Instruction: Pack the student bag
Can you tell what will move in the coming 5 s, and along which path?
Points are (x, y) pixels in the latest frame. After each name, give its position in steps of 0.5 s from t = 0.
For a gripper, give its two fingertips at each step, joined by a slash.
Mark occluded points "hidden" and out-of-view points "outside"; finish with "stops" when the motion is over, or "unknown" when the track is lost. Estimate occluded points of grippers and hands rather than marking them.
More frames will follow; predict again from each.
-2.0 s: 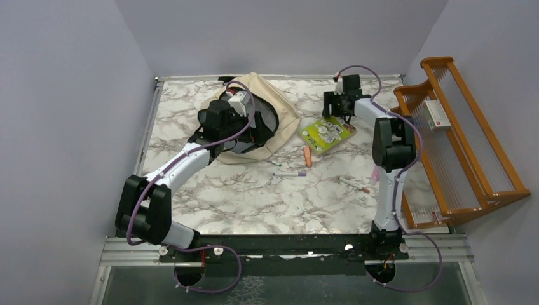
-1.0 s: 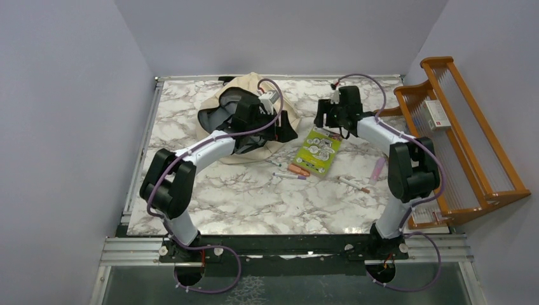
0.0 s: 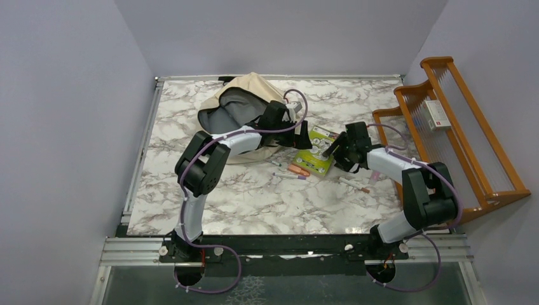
green book: (318, 151) (316, 147) (316, 146) (316, 146) (318, 147) (320, 147) (325, 148) (327, 137) (306, 128) (285, 118) (287, 130)
robot's left gripper: (296, 143)/(312, 147) (295, 148)/(311, 151) (295, 149)/(311, 150) (296, 148)/(312, 148) (300, 152)/(313, 151) (307, 154)/(315, 151) (315, 156)/(318, 155) (317, 140)/(319, 140) (281, 112)/(285, 114) (260, 123)/(264, 127) (267, 138)/(269, 143)
robot's right gripper: (325, 154)/(335, 164) (325, 153)/(329, 158) (328, 155)/(328, 155) (330, 156)/(330, 156) (331, 157)/(331, 157) (332, 157)/(332, 157) (336, 159)/(340, 163) (347, 143)/(360, 152) (336, 115)/(350, 117) (317, 99)/(323, 84) (299, 109)/(299, 85)

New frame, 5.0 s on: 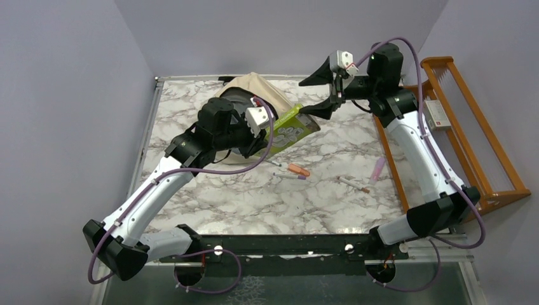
green book: (288, 131) (288, 133) (291, 132) (291, 132) (290, 132) (286, 125) (291, 115) (294, 114) (295, 118) (296, 122) (283, 124)
robot's left gripper: (267, 139)/(269, 143) (266, 141)/(269, 146) (269, 141)/(271, 145) (272, 132)/(278, 147) (264, 110)/(276, 143) (263, 106)/(276, 140) (266, 110)/(276, 136) (275, 118)/(279, 133) (278, 123)/(280, 129) (280, 128)/(282, 134) (270, 132)/(273, 136)
robot's right gripper: (299, 110)/(298, 86) (297, 133)/(293, 113) (296, 135)/(294, 127) (295, 134)/(294, 128) (302, 134)/(299, 128) (303, 126)/(301, 119) (307, 118)/(305, 110) (309, 117)/(307, 109) (309, 116)/(307, 109) (308, 119)/(309, 93) (311, 101)/(321, 78)

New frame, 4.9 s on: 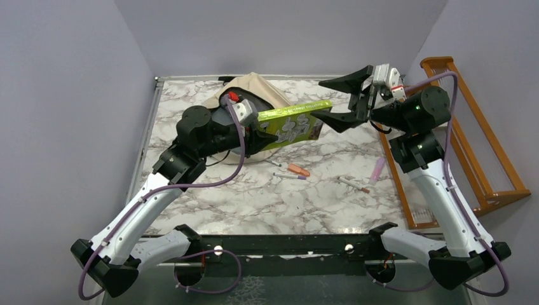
green book: (294, 125) (251, 121) (214, 114) (201, 111) (190, 108) (201, 115) (211, 122) (220, 125) (224, 121) (227, 118) (230, 108)
robot's left gripper: (275, 130)/(278, 135) (237, 124)/(241, 126) (203, 122)/(208, 121) (186, 120)/(192, 118) (189, 122)/(194, 121) (194, 128)/(199, 126) (205, 130)/(210, 128) (219, 131)/(222, 129) (222, 130)/(224, 127) (227, 127)/(229, 124) (233, 110)/(235, 107)
robot's right gripper: (313, 109)/(320, 82) (301, 88)/(312, 77) (255, 107)/(265, 98) (237, 127)/(246, 115) (243, 133)/(251, 120) (248, 128)/(250, 124) (250, 116)/(250, 116) (251, 112)/(251, 112) (251, 110)/(251, 110) (248, 107)/(248, 107) (246, 105)/(246, 105)

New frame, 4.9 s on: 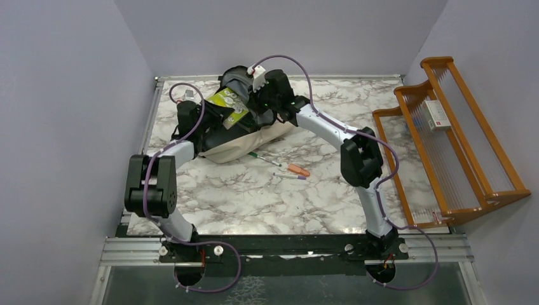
green book: (229, 108) (236, 109) (244, 111) (245, 111) (246, 110) (246, 106) (247, 107) (246, 108) (246, 110) (247, 115) (248, 116)
robot's left gripper: (231, 111)/(233, 108) (249, 103)/(250, 100) (257, 106)/(260, 98) (246, 108)/(254, 95) (240, 113)/(251, 102) (244, 102)/(247, 99) (241, 109)/(252, 98) (230, 111)/(246, 101) (201, 124)/(219, 113) (182, 146)/(201, 133) (190, 148)/(206, 136)
robot's right gripper: (246, 105)/(246, 105) (246, 106)/(246, 106) (247, 106)/(247, 106) (251, 102)/(251, 102) (251, 103)/(251, 103) (251, 104)/(251, 104) (252, 105)/(252, 105) (252, 107)/(252, 107) (251, 112)/(251, 112) (248, 125)/(250, 123) (249, 129)/(250, 127)

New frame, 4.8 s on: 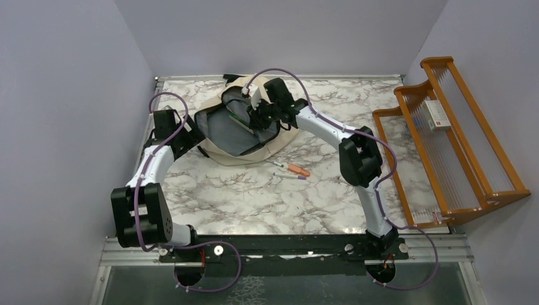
robot's left gripper: (187, 149)/(204, 137) (191, 145)/(206, 132) (195, 139)/(206, 129) (203, 134)/(205, 132) (207, 129)/(207, 129) (207, 127)/(207, 127) (208, 126)/(208, 126) (210, 123)/(210, 123) (212, 123)/(212, 123) (205, 127)/(205, 127) (201, 133)/(201, 133)
robot's right gripper: (249, 128)/(250, 125) (249, 129)/(250, 127) (249, 130)/(250, 128) (248, 131)/(250, 128) (245, 125)/(250, 117) (257, 91)/(267, 84) (258, 105)/(267, 98) (260, 107)/(265, 104) (259, 107)/(259, 107) (235, 118)/(235, 118) (221, 137)/(223, 136)

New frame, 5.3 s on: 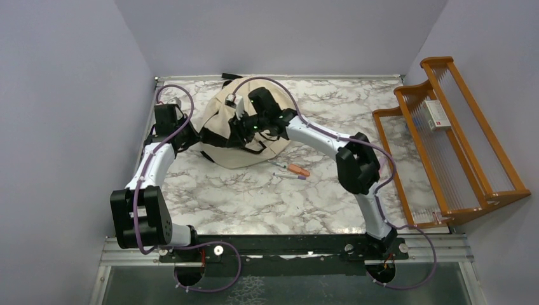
robot's left gripper: (202, 137)/(202, 137) (202, 137)/(202, 137) (197, 135)/(203, 132) (218, 119)/(231, 118) (252, 134)/(263, 134) (260, 143)/(269, 142) (258, 146)/(267, 144) (262, 146)/(266, 145) (267, 142)/(267, 142) (268, 141)/(268, 141) (273, 140)/(273, 140)
robot's right gripper: (227, 146)/(230, 141) (264, 136)/(273, 131) (285, 132)/(295, 133) (287, 134)/(298, 137) (287, 136)/(296, 140) (287, 136)/(296, 141) (287, 136)/(295, 141) (287, 137)/(295, 141) (287, 137)/(296, 142) (285, 140)/(292, 147) (283, 141)/(286, 146)

